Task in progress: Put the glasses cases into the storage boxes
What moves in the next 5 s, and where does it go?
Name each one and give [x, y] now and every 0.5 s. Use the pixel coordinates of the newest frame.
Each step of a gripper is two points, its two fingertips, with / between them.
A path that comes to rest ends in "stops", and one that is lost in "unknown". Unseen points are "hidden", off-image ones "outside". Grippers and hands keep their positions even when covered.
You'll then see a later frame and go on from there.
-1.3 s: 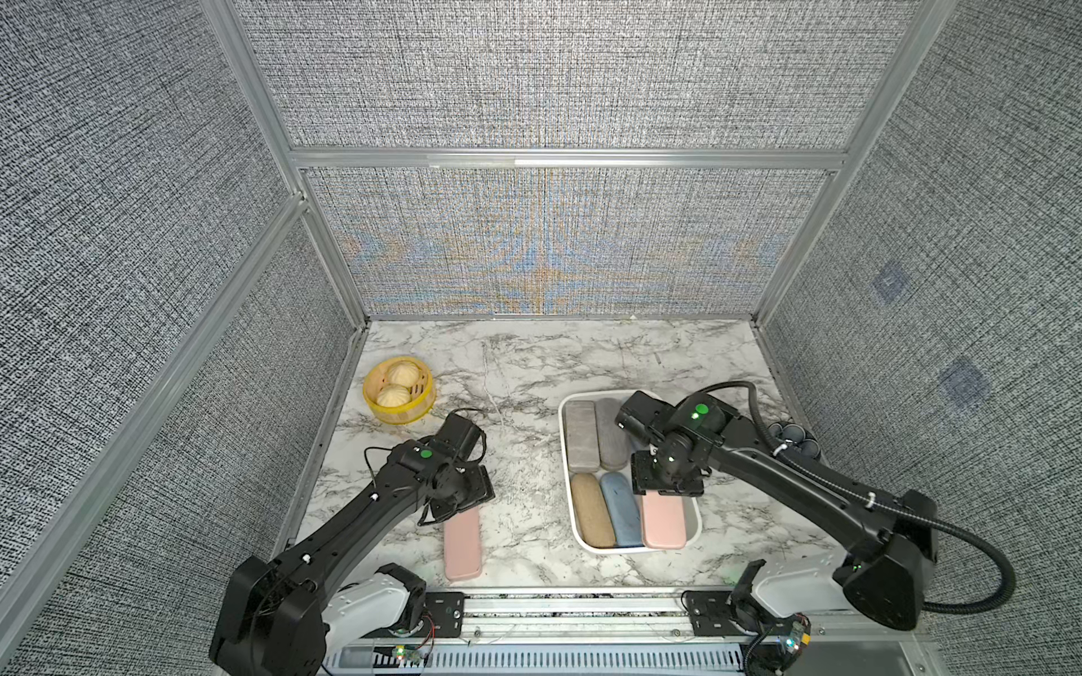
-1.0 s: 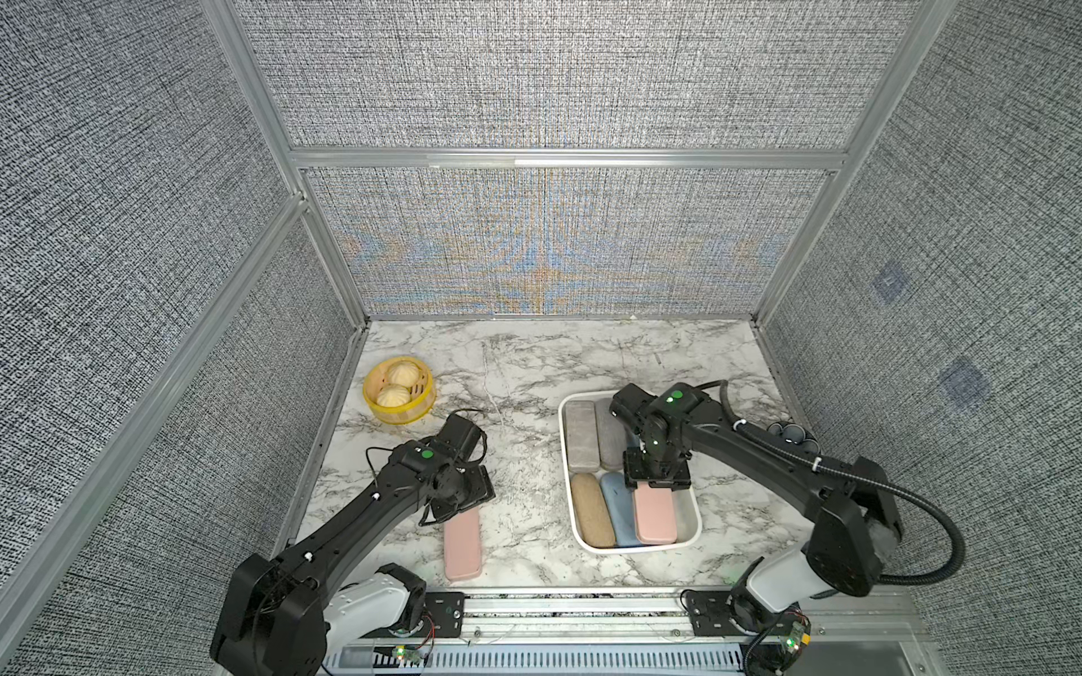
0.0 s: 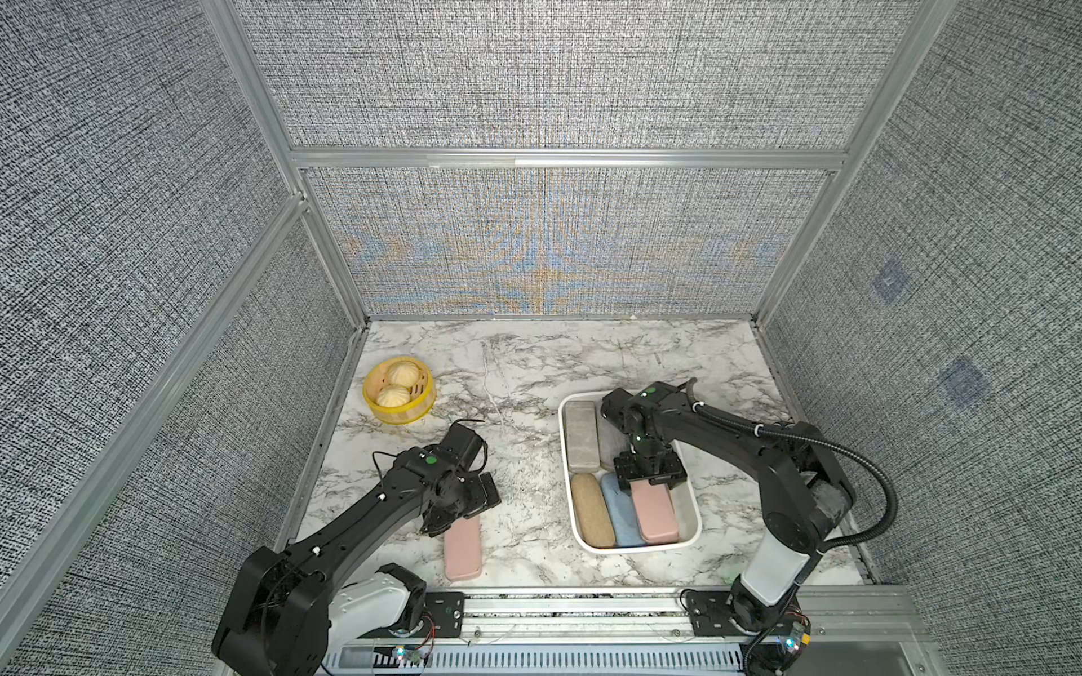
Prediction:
pink glasses case: [462, 539] [462, 539] [462, 539] [462, 539] [464, 535] [480, 507] [546, 468] [600, 491] [609, 509] stops
robot's left gripper: [451, 524]/[493, 502] [451, 528]/[491, 509] [437, 543]/[482, 520] [442, 551]/[485, 531] [449, 548]/[482, 536] [467, 515]/[500, 503] [535, 475]/[569, 469] [595, 497]/[631, 493] [591, 524]/[627, 519] [596, 514]/[630, 509] [584, 510]/[632, 503]
robot's right gripper: [630, 494]/[668, 488] [632, 472]/[679, 468] [647, 479]/[697, 479] [652, 479]/[703, 480] [653, 480]/[702, 482] [662, 475]/[711, 480] [669, 459]/[718, 468] [675, 460]/[724, 471] [673, 460]/[721, 470] [680, 462]/[729, 473] [686, 462]/[736, 473]

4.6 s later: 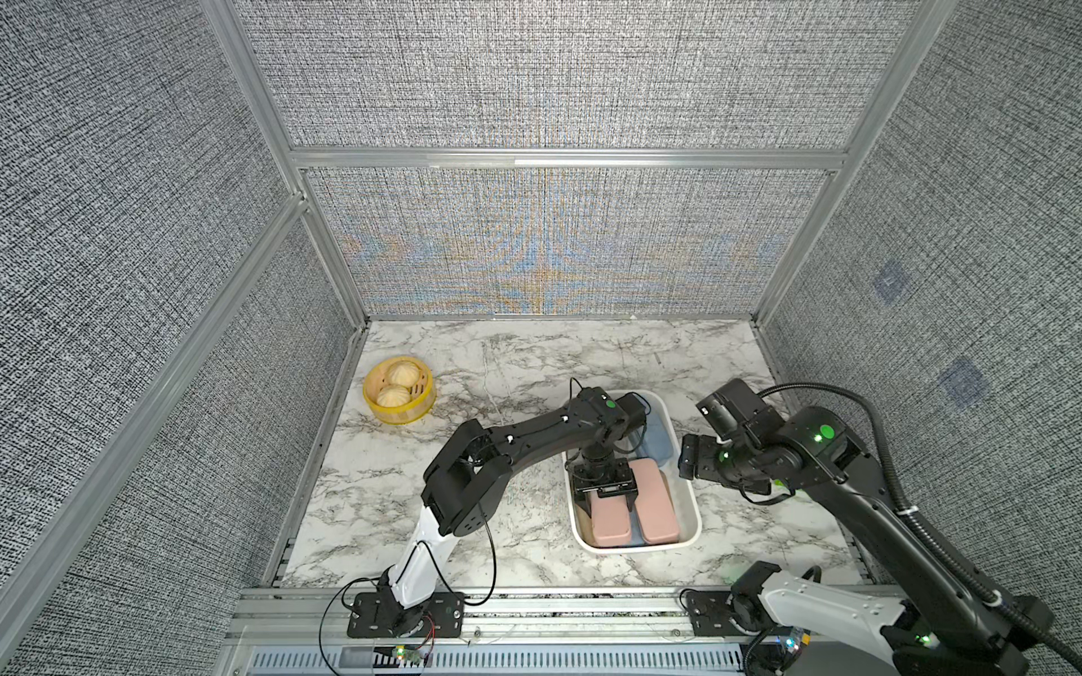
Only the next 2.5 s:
robot's left gripper: [593, 514]/[628, 509] [580, 511]/[628, 504] [601, 541]/[615, 543] [607, 541]/[618, 543] [558, 439]/[608, 458] [392, 417]/[435, 412]
robot's right gripper: [680, 463]/[730, 474] [688, 461]/[739, 472] [691, 465]/[738, 475] [694, 469]/[740, 479] [697, 452]/[750, 463] [729, 441]/[778, 455]

